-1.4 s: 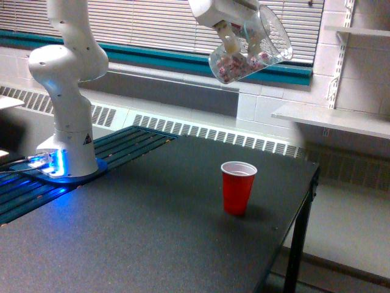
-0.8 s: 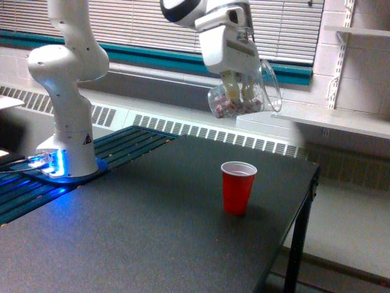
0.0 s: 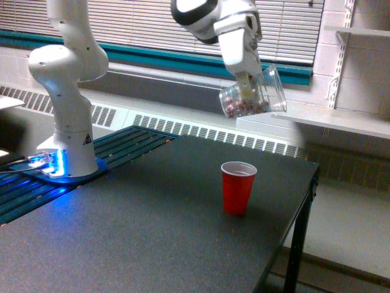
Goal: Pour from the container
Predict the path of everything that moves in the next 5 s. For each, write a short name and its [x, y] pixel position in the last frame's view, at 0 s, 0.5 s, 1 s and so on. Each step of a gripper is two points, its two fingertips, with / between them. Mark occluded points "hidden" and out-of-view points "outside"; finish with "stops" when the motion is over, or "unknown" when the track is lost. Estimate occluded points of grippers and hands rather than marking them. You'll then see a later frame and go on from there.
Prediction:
clear plastic cup: [254, 93] [246, 110] [234, 124] [223, 135] [219, 140] [214, 141] [213, 141] [214, 141] [215, 141] [217, 140] [218, 141]
red and white candies: [244, 107] [237, 121] [227, 134] [217, 143] [213, 148] [208, 149] [207, 148] [207, 148] [207, 148] [208, 146] hidden
gripper: [251, 103]/[252, 103] [248, 117]/[249, 117] [233, 129]/[233, 129] [221, 139]/[222, 139] [218, 144]/[219, 144] [212, 146]/[213, 145] stops

